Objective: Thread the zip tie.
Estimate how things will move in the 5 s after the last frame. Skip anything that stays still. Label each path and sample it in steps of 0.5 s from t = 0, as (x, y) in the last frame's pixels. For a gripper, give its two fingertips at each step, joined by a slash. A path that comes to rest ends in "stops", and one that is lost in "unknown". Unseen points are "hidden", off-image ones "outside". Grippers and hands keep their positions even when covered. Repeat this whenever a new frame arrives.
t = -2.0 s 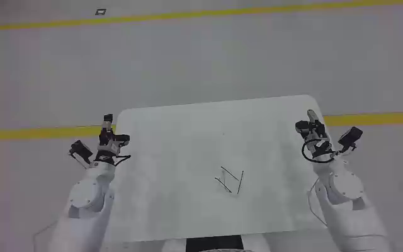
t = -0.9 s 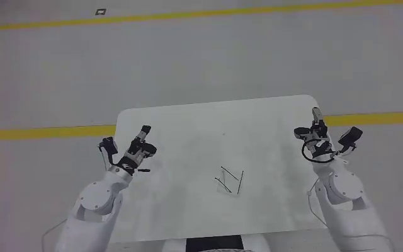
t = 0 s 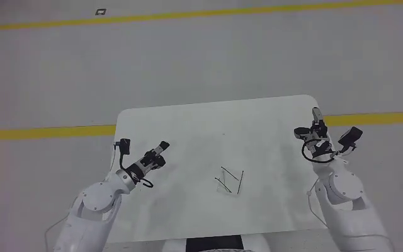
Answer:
right gripper: (315, 108)/(295, 132) (295, 102)/(283, 124) (257, 118)/(264, 127) (240, 141)/(250, 147) (223, 165)/(235, 167) (218, 178)/(230, 176) (216, 189)/(227, 183) (214, 198)/(224, 188) (212, 201)/(223, 190) (210, 200)/(220, 189) (213, 196)/(221, 188)

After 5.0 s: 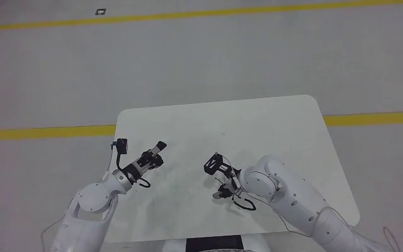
black zip tie: (223, 185) (223, 185) (223, 185) (223, 185) (223, 185) (223, 184) (221, 181) (218, 178) (214, 171) (209, 159) (203, 147)
right gripper: (213, 196)/(221, 188) (220, 190)/(224, 188) (222, 186)/(225, 187) (222, 185)/(225, 186) (221, 184)/(224, 186) (221, 183)/(222, 184) (219, 179)/(221, 180) (217, 174)/(218, 174) (213, 167)/(215, 166) (209, 156)/(210, 155) (203, 144)/(204, 143)

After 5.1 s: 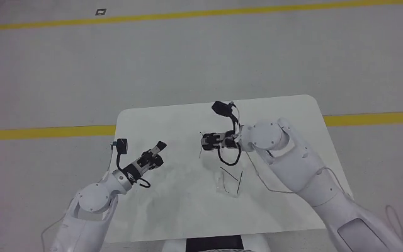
black zip tie: (201, 144) (200, 137) (200, 137) (198, 135) (195, 135) stops
left gripper: (164, 143)/(161, 162) (165, 144)/(161, 161) (173, 148)/(161, 155) (186, 154)/(165, 147) (198, 155)/(176, 144) (200, 153)/(177, 140) (202, 153)/(178, 138) stops
right gripper: (201, 141)/(203, 140) (201, 134)/(202, 135) (201, 133)/(202, 135) (199, 133)/(200, 135) stops

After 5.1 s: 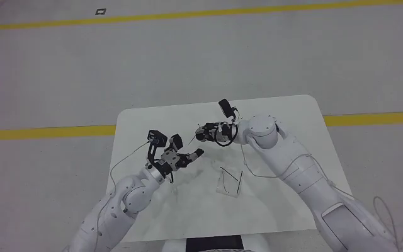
black zip tie: (195, 135) (195, 135) (195, 135) (195, 135) (195, 135) (195, 135) (195, 135) (195, 135) (194, 135) (193, 135) (185, 134)
left gripper: (202, 151)/(177, 135) (201, 149)/(176, 134) (200, 148)/(179, 136) (199, 146)/(183, 137) (196, 144)/(187, 138) (194, 143)/(188, 139) (194, 142)/(188, 139) (192, 141)/(189, 139) (191, 140)/(188, 138) (190, 140)/(187, 138) (183, 138)/(179, 137)
right gripper: (196, 132)/(197, 134) (196, 132)/(197, 134) (196, 132)/(197, 134) (196, 132)/(197, 134) (196, 132)/(197, 134) (196, 132)/(197, 134) (196, 132)/(197, 134) (196, 132)/(197, 134) (194, 129)/(200, 138) (192, 123)/(205, 144) (191, 122)/(207, 146)

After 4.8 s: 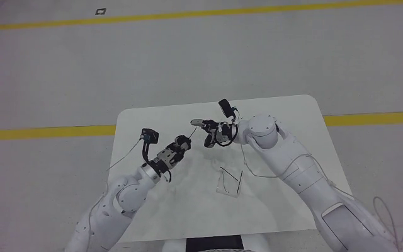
black zip tie: (191, 135) (177, 134) (177, 136) (164, 143) (163, 148) stops
left gripper: (188, 139)/(184, 137) (174, 137)/(171, 135) (174, 139)/(172, 137) (158, 147)/(157, 146) (156, 152)/(156, 151) stops
right gripper: (191, 122)/(207, 146) (191, 122)/(207, 146) (191, 122)/(207, 146) (191, 122)/(206, 146) (190, 123)/(204, 147) (184, 132)/(189, 154) (183, 132)/(186, 154) (180, 137)/(182, 151) (177, 141)/(179, 149) stops

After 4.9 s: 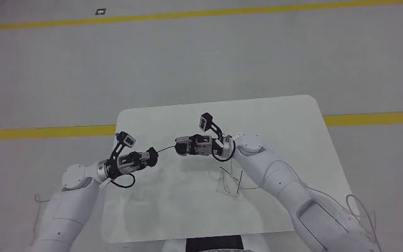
left gripper: (154, 154)/(156, 153) (154, 154)/(156, 153) (154, 154)/(156, 153) (151, 149)/(159, 158) (147, 148)/(158, 160) (145, 147)/(158, 161) (145, 147)/(158, 161) (149, 148)/(162, 161) (154, 150)/(166, 163) (158, 152)/(168, 164) (161, 153)/(170, 164)
right gripper: (176, 141)/(176, 148) (175, 143)/(176, 149) (176, 144)/(176, 146) (178, 142)/(178, 144) (177, 143)/(177, 145) (176, 143)/(176, 145) (177, 146)/(177, 148) (174, 148)/(175, 151) (171, 151)/(171, 154) stops

